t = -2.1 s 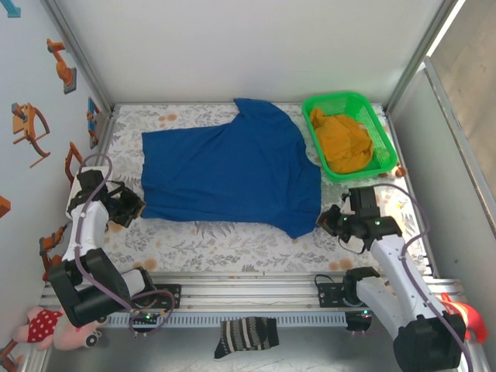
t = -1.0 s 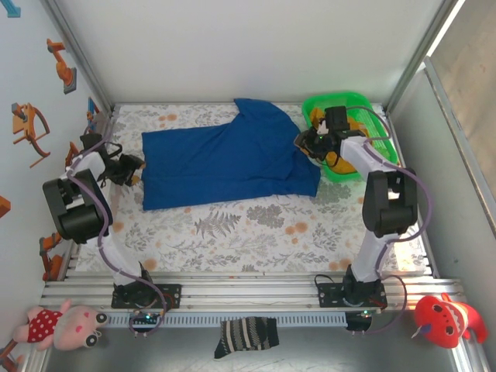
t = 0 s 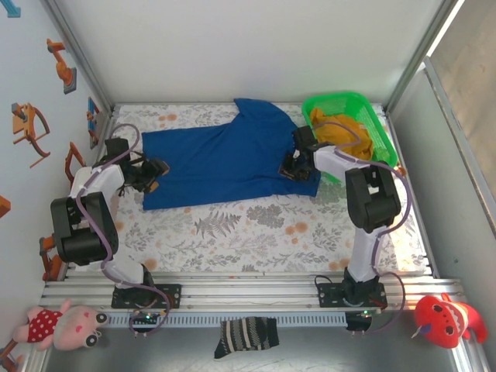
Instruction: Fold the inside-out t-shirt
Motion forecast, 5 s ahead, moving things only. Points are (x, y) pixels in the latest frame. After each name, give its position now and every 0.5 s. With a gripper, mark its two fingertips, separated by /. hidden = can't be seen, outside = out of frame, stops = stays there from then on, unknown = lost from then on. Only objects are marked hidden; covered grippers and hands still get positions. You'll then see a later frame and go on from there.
blue t-shirt: (235, 160) (235, 160) (235, 160) (235, 160) (235, 160) (235, 160) (233, 161) (230, 162) (229, 162) (228, 163) (239, 181)
green plastic basket: (350, 136) (350, 136) (350, 136) (350, 136) (350, 136) (350, 136) (351, 131) (353, 126) (354, 122) stops
mustard-yellow garment: (343, 141) (343, 141) (343, 141) (343, 141) (343, 141) (343, 141) (345, 136) (347, 132) (349, 128) stops
robot's left gripper: (158, 183)/(167, 172) (158, 181)/(167, 170) (159, 180)/(168, 169) (146, 195)/(157, 181) (151, 212)/(162, 197) (154, 201)/(154, 201) (146, 201)/(146, 201) (145, 200)/(145, 200) (143, 200)/(143, 200) (142, 199)/(142, 199) (146, 208)/(146, 208)
robot's right gripper: (282, 173)/(286, 175) (278, 158)/(278, 158) (267, 145)/(275, 150) (300, 178)/(312, 183) (302, 184)/(313, 188) (315, 198)/(315, 198) (309, 190)/(320, 195) (315, 164)/(323, 168) (302, 171)/(313, 176) (301, 192)/(301, 192) (320, 223)/(320, 223)

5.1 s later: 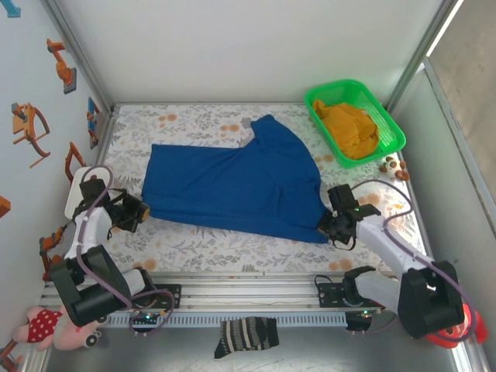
robot's left gripper: (147, 211)/(147, 211) (127, 195)/(135, 179) (143, 157)/(155, 147) (158, 157)/(161, 155) (163, 163)/(163, 163) (160, 162)/(160, 162) (150, 153)/(156, 146) (152, 150)/(163, 143) (158, 151)/(161, 149) (161, 140)/(161, 140) (150, 148)/(150, 148)
robot's right gripper: (324, 231)/(324, 231) (318, 188)/(328, 193) (285, 114)/(297, 117) (275, 121)/(286, 124) (275, 123)/(285, 126) (275, 128)/(275, 128) (286, 114)/(286, 114) (284, 115)/(285, 115) (284, 114)/(284, 114) (287, 108)/(288, 108) (297, 119)/(297, 119)

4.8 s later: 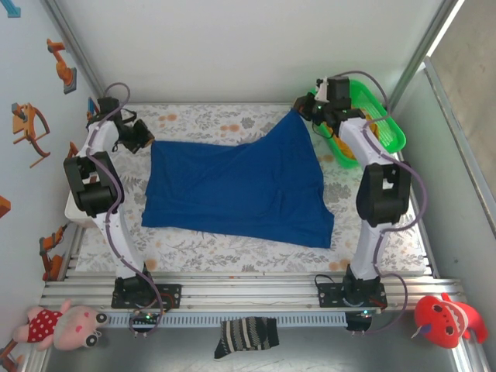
blue t-shirt: (244, 187) (240, 194) (241, 199) (242, 203) stops
robot's left gripper: (153, 140)/(153, 140) (148, 149)/(148, 149) (150, 169)/(150, 169) (146, 183)/(150, 175) (150, 164)/(158, 153) (161, 175)/(170, 165) (161, 178)/(170, 167) (161, 178)/(170, 167) (161, 178)/(170, 168) (154, 168)/(165, 159) (157, 173)/(167, 169)
robot's right gripper: (293, 106)/(293, 106) (301, 140)/(301, 140) (306, 183)/(306, 183) (306, 208)/(313, 212) (292, 184)/(303, 187) (281, 184)/(291, 187) (280, 186)/(280, 186) (264, 234)/(274, 234) (291, 207)/(296, 207) (299, 223)/(303, 223) (292, 206)/(298, 207)

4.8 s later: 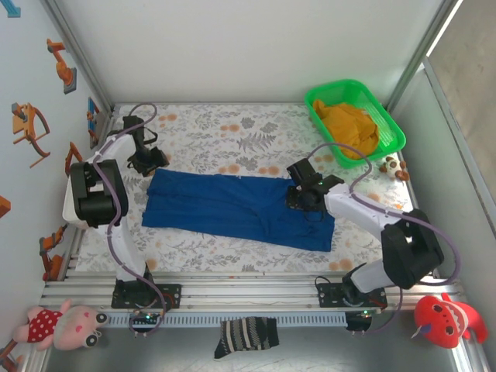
blue t-shirt: (242, 208) (242, 206) (243, 203) (243, 203) (242, 203) (240, 203) (252, 200) (251, 198) (238, 196) (220, 197) (211, 196)
robot's left gripper: (155, 171)/(165, 166) (163, 169)/(163, 169) (155, 167)/(164, 162) (151, 176)/(163, 166) (153, 181)/(166, 171) (153, 186)/(166, 176) (165, 192)/(177, 185) (168, 180)/(181, 172) (173, 186)/(185, 178) stops
robot's right gripper: (291, 202)/(297, 203) (295, 210)/(301, 212) (292, 204)/(305, 209) (320, 193)/(341, 204) (312, 201)/(332, 212) (307, 209)/(307, 209) (323, 194)/(323, 194) (321, 189)/(321, 189) (280, 172)/(280, 173) (218, 172)/(218, 172) (185, 176)/(190, 177)

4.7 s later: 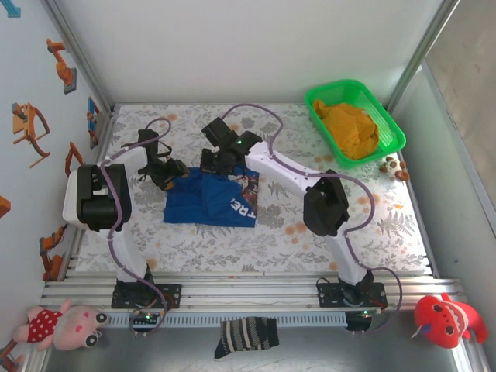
blue t-shirt: (212, 197) (210, 196) (207, 195) (205, 194) (206, 194) (211, 191) (213, 192) (215, 190) (226, 189) (241, 188) (247, 187)
robot's left gripper: (175, 185)/(187, 177) (170, 176)/(182, 167) (160, 161)/(173, 151) (200, 184)/(218, 185) (200, 185)/(200, 185) (154, 201)/(171, 193) (199, 164)/(218, 167) (204, 154)/(204, 154) (184, 156)/(202, 150) (205, 181)/(220, 173) (210, 149)/(226, 143)
robot's right gripper: (205, 171)/(205, 171) (175, 181)/(189, 184) (221, 155)/(234, 159) (241, 170)/(254, 175) (243, 169)/(243, 169) (252, 174)/(252, 174) (253, 175)/(253, 175) (260, 181)/(260, 181) (271, 188)/(271, 188) (286, 204)/(286, 204) (271, 199)/(284, 206)

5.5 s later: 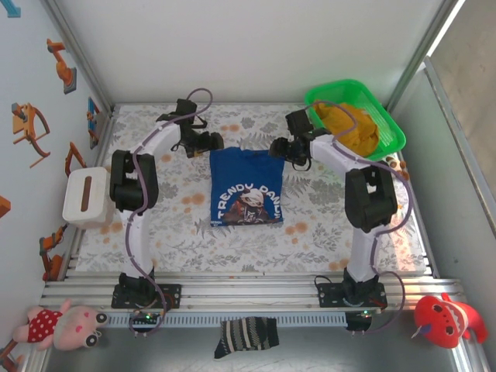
blue t-shirt: (246, 187) (246, 187) (246, 187) (245, 185) (244, 182) (243, 178) (238, 171) (236, 169) (225, 166) (210, 163) (201, 161)
robot's left gripper: (204, 153)/(221, 149) (212, 160)/(229, 157) (225, 163)/(230, 162) (222, 151)/(222, 151) (216, 101)/(216, 101) (223, 173)/(223, 173) (217, 157)/(217, 157) (194, 156)/(208, 150) (206, 181)/(217, 176) (181, 165)/(181, 164) (117, 148)/(141, 137)
robot's right gripper: (273, 154)/(290, 159) (266, 158)/(280, 162) (264, 162)/(265, 162) (264, 154)/(264, 154) (264, 103)/(264, 103) (267, 185)/(267, 185) (259, 158)/(260, 158) (265, 152)/(277, 157) (280, 160)/(292, 165) (300, 172)/(314, 177) (332, 170)/(360, 180)

